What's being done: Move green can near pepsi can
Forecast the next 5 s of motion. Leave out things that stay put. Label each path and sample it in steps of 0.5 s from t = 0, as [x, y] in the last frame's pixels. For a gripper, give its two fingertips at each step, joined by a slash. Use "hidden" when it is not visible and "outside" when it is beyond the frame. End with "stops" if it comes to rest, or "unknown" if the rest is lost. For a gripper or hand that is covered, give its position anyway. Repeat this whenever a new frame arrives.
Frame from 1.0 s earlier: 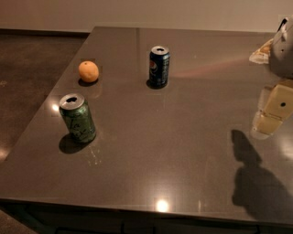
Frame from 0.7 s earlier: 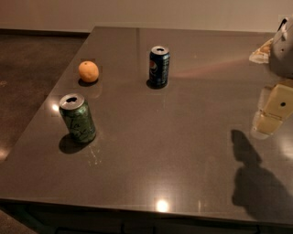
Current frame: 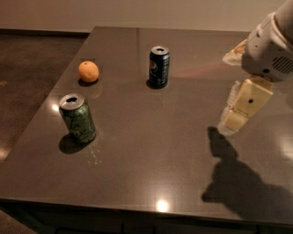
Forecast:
green can: [78, 119] [78, 119] [78, 119] [78, 119] [78, 119] [78, 119] [78, 119] [78, 119] [78, 119] [83, 115] [96, 107]
robot gripper: [224, 131]/[225, 60] [186, 137]/[194, 66] [148, 141]/[162, 72] [118, 143]/[135, 76] [95, 144]/[116, 79] [84, 145]/[106, 80] [73, 146]/[96, 82] [66, 145]/[89, 85] [66, 139]/[87, 88] [75, 124]/[83, 106] [88, 116]/[96, 98]

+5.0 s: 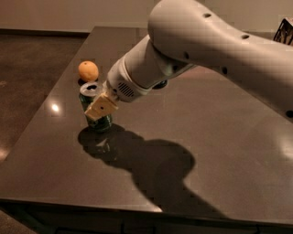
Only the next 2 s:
green can: [96, 107] [120, 98] [143, 90] [161, 83] [167, 81]
robot gripper: [88, 116]/[96, 98] [112, 105]/[118, 89] [136, 95]/[140, 80] [155, 88]/[156, 74] [161, 86]/[163, 72]

